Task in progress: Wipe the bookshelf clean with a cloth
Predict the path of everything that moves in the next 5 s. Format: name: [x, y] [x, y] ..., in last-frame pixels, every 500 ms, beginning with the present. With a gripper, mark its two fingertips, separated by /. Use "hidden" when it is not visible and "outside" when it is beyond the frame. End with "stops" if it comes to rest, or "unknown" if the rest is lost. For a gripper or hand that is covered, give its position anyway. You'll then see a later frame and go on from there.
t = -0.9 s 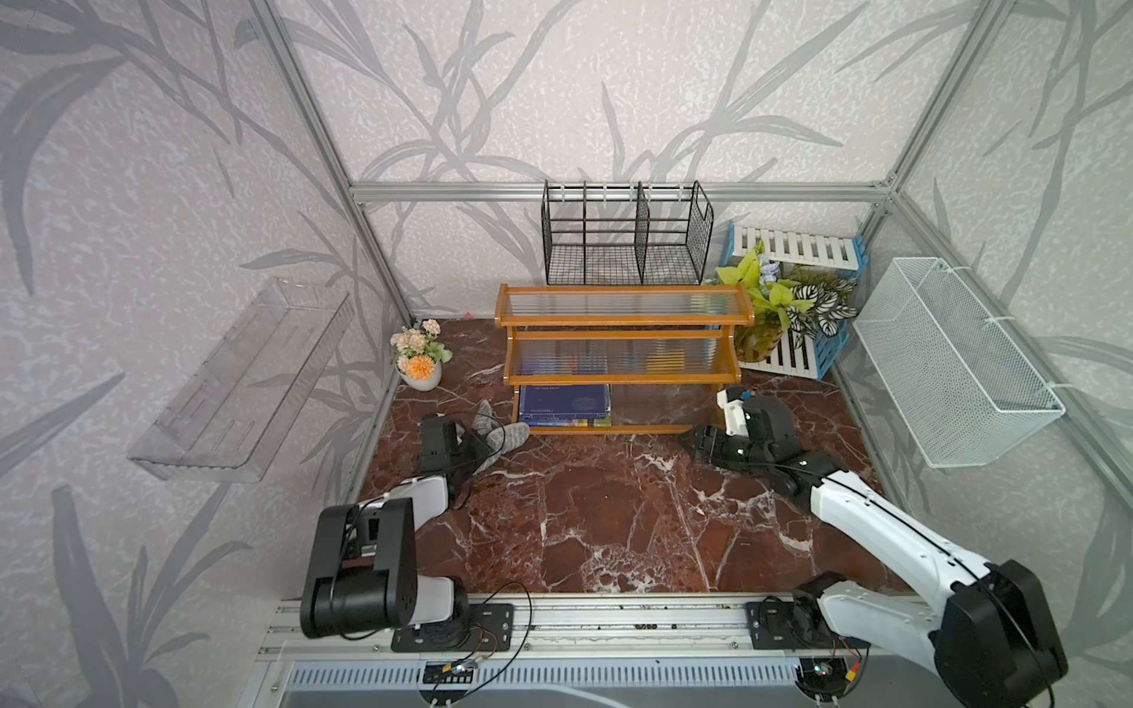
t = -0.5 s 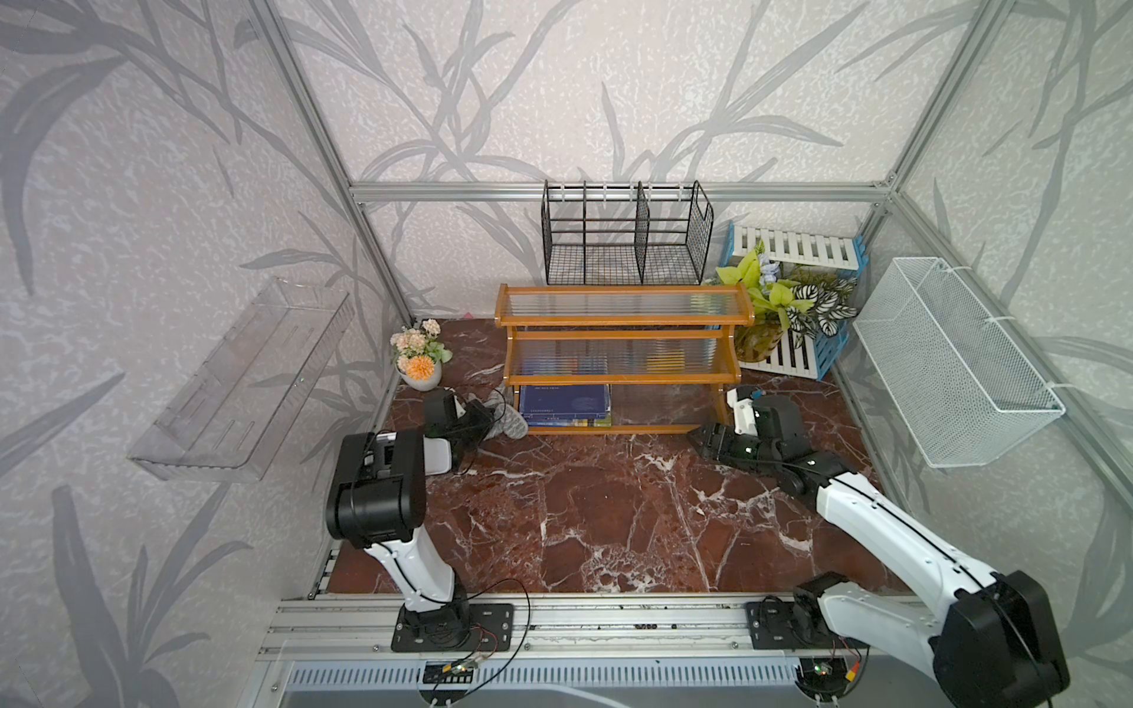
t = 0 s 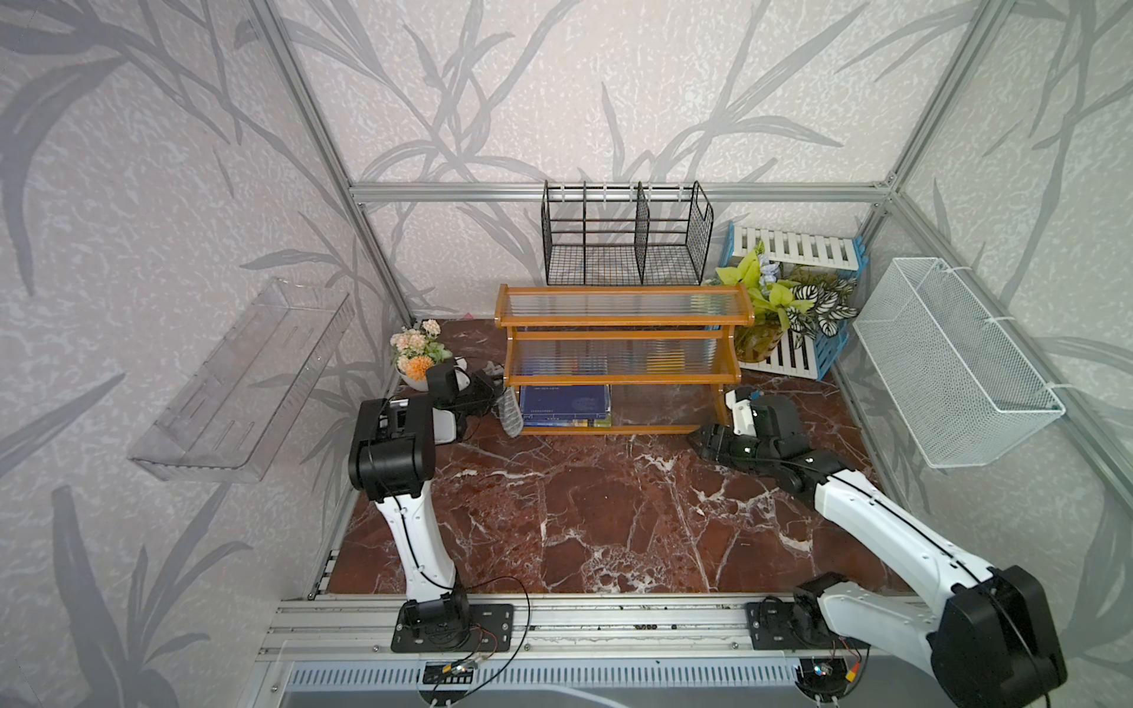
grey cloth: [506, 404] [503, 375] [496, 333] [489, 352] [522, 403] [590, 479] [591, 504] [568, 511] [554, 508] stops
left gripper: [499, 382]/[503, 388] [499, 350]/[503, 356] [494, 303]/[498, 308] [482, 327]/[487, 332] [518, 384]/[523, 390] [596, 459]/[599, 465] [593, 474]/[597, 483] [570, 471]/[580, 486] [530, 423]/[552, 447] [437, 450]/[490, 437] [416, 447]/[479, 420]
right gripper: [694, 444]/[703, 430] [694, 444]/[703, 430] [696, 446]/[705, 432] [698, 446]/[706, 431] [702, 448]/[709, 433] [696, 457]/[702, 443] [689, 468]/[693, 451] [703, 466]/[706, 448] [748, 454]/[764, 426] [762, 444]/[776, 419] [760, 442]/[772, 419]

